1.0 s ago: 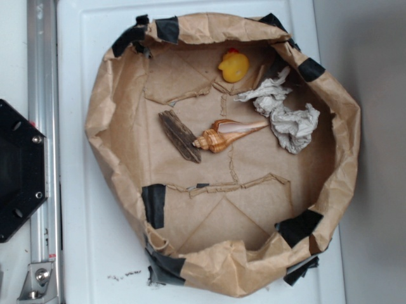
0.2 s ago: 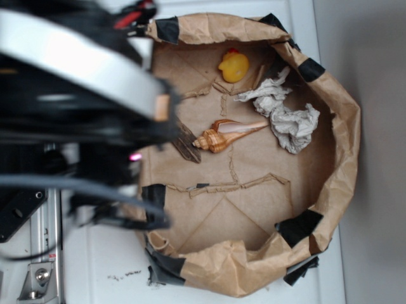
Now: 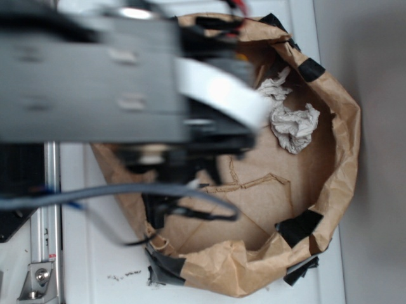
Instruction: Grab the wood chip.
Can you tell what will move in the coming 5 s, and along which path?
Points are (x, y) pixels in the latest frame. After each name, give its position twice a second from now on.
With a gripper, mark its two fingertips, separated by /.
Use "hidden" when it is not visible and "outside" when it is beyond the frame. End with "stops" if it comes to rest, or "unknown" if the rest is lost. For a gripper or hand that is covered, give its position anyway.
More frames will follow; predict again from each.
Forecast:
orange spiral seashell: hidden (227, 135) (227, 135) (231, 138) (233, 141) (235, 142) (235, 142) (235, 142) hidden (235, 142) (235, 142)
black robot gripper: (190, 130)/(200, 73) (200, 126)/(221, 82) (177, 136)/(200, 95) (189, 144)/(209, 107) (183, 151)/(200, 117) (182, 144)/(192, 126) (164, 143)/(182, 113) (201, 128)/(222, 85) (216, 139)/(239, 91) (160, 136)/(182, 90) (159, 143)/(180, 99)

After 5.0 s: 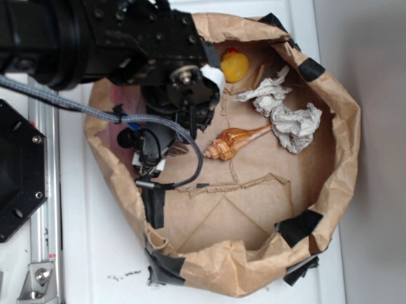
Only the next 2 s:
dark brown wood chip: (159, 139) (159, 137) (159, 134) (163, 126) (168, 126)
black robot gripper: (159, 143)/(180, 99) (158, 148)/(175, 113) (159, 143)/(167, 126) (163, 135)/(171, 118) (167, 135)/(175, 118)

